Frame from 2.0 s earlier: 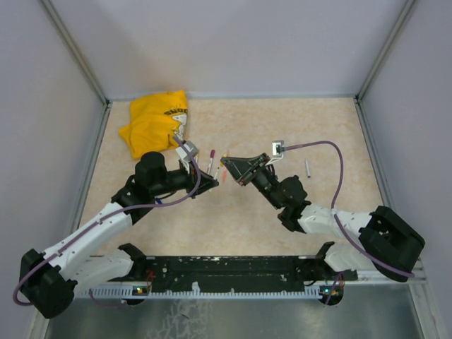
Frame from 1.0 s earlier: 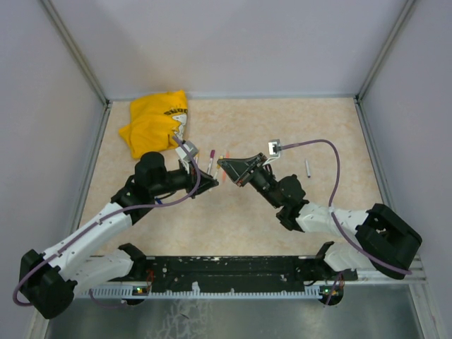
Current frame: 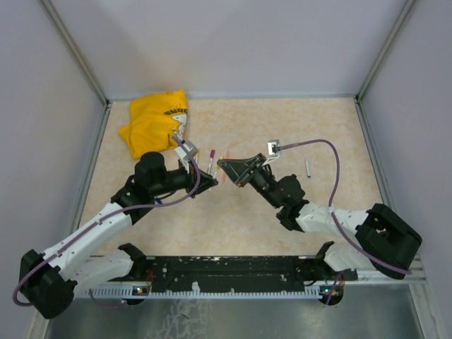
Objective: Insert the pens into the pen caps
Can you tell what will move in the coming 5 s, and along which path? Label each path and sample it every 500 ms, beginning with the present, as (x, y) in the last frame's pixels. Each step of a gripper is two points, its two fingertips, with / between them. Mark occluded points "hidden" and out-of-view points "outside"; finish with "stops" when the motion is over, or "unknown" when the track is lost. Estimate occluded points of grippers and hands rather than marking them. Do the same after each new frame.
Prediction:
yellow pen cap: (219, 162) (220, 161) (221, 159) (221, 159) (220, 159) (219, 161) (219, 163) (220, 164) (219, 160) (214, 149) (210, 141)
white pen with yellow end: (214, 179) (214, 178) (214, 178) (214, 178) (214, 178) (214, 178) (215, 179) (215, 179) (215, 174) (211, 165) (208, 157)
robot's left gripper: (217, 181)/(218, 182) (217, 181)/(218, 181) (218, 181)/(218, 181) (218, 181)/(218, 181) (218, 181)/(218, 181) (217, 181)/(218, 181) (217, 180)/(217, 180) (217, 179)/(217, 180) (217, 172)/(217, 172) (215, 161)/(215, 161) (212, 157)/(213, 158)
robot's right gripper: (219, 160)/(220, 160) (220, 159)/(221, 158) (221, 156)/(222, 156) (221, 156)/(222, 155) (219, 157)/(220, 157) (218, 159)/(219, 158) (219, 161)/(220, 161) (219, 163)/(220, 162) (218, 157)/(219, 157) (212, 163)/(215, 160) (226, 159)/(232, 154)

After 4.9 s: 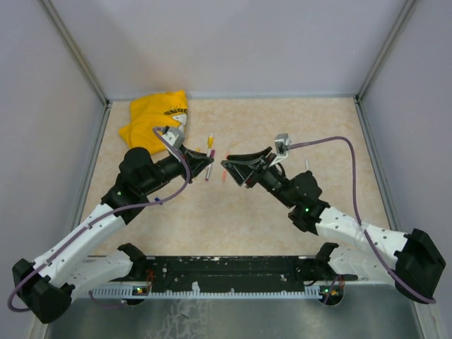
yellow pen cap: (210, 141) (210, 141) (215, 142) (215, 143) (215, 143) (217, 144) (219, 143) (222, 143) stops
white pen with yellow end: (208, 157) (208, 157) (213, 158) (213, 159) (213, 160) (214, 160) (217, 159) (219, 159) stops
robot's left gripper: (212, 157)/(213, 158) (213, 157)/(213, 157) (217, 158)/(218, 158) (218, 158)/(218, 158) (219, 159)/(220, 159) (220, 159)/(220, 160) (220, 159)/(221, 159) (222, 159)/(222, 159) (227, 153)/(227, 154) stops
robot's right gripper: (222, 160)/(227, 156) (230, 136)/(240, 132) (215, 133)/(226, 128) (208, 135)/(218, 130) (208, 137)/(214, 133) (209, 137)/(211, 136) (210, 138)/(212, 137) (214, 140)/(215, 138) (218, 136)/(220, 135) (218, 138)/(220, 137) (218, 141)/(220, 140)

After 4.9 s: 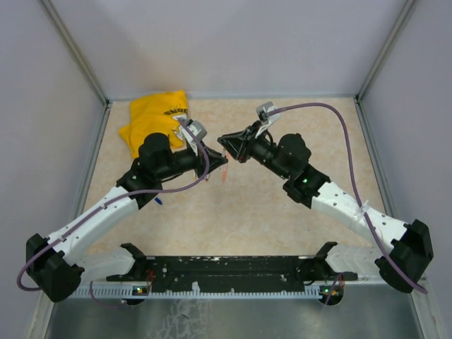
yellow pen cap: (225, 143) (223, 140) (222, 140) (221, 146) (221, 149) (223, 143) (225, 138) (219, 124) (217, 119) (230, 131) (240, 143)
white pen with yellow end: (222, 159) (222, 156) (221, 156) (220, 161) (219, 164) (220, 158) (221, 153) (215, 139) (213, 134) (224, 146) (235, 157)
robot's left gripper: (226, 155)/(226, 156) (225, 151)/(225, 151) (224, 151)/(224, 152) (224, 156)/(224, 156) (221, 164)/(222, 164) (223, 157)/(223, 158) (225, 149)/(225, 149) (220, 135)/(220, 136) (218, 132)/(218, 133) (229, 149)/(230, 149) (238, 160)/(239, 160)
robot's right gripper: (217, 141)/(220, 140) (216, 137)/(219, 135) (216, 139)/(218, 138) (217, 145)/(219, 143) (213, 152)/(216, 151) (215, 144)/(217, 143) (221, 134)/(223, 133) (217, 141)/(222, 138) (229, 160)/(236, 156) (262, 183)/(270, 183) (276, 178)/(284, 179)

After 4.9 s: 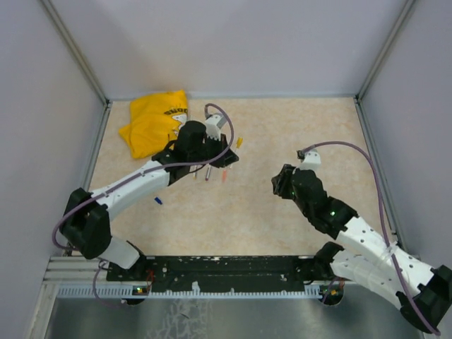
yellow pen cap: (239, 143) (244, 147) (247, 155) (247, 159) (247, 163) stops
white pen with yellow end: (234, 157) (240, 161) (244, 167) (244, 171) (244, 175) stops
robot's left gripper: (237, 158)/(237, 158) (243, 166)/(244, 166) (247, 168)/(247, 168) (244, 170)/(245, 170) (242, 172)/(245, 172) (239, 169)/(244, 169) (226, 164)/(231, 164) (200, 160)/(207, 159) (188, 159)/(197, 159) (187, 161)/(197, 161) (187, 163)/(198, 163)
robot's right gripper: (273, 179)/(282, 179) (282, 186)/(291, 187) (282, 188)/(291, 190) (280, 191)/(289, 191) (278, 190)/(287, 191) (277, 192)/(286, 192) (276, 185)/(286, 185) (287, 173)/(297, 174) (304, 169)/(313, 172) (307, 172)/(315, 174) (307, 174)/(311, 175)

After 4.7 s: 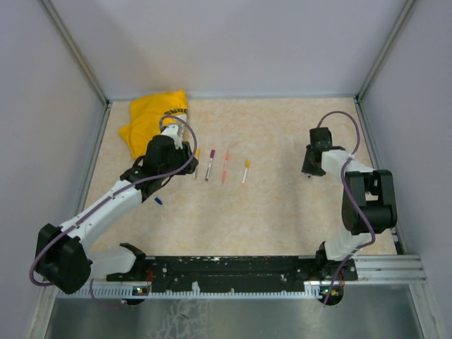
white pen with dark tip: (308, 169) (308, 166) (309, 163) hidden (230, 167) (215, 165) (209, 161) (208, 160) (209, 158) stops
robot's left gripper: (187, 161)/(197, 161) (188, 165)/(198, 165) (188, 166)/(199, 166) (191, 165)/(201, 166) (193, 160)/(207, 160) (198, 157)/(212, 156) (202, 158)/(211, 158) (207, 159)/(212, 159) (209, 159)/(214, 159) (210, 159)/(215, 159) (214, 159)/(214, 159)
robot's right gripper: (306, 172)/(312, 174) (307, 174)/(310, 174) (309, 170)/(310, 170) (279, 162)/(281, 162) (235, 173)/(236, 173) (212, 171)/(213, 171) (207, 169)/(208, 169) (207, 168)/(208, 168) (207, 166)/(208, 166) stops

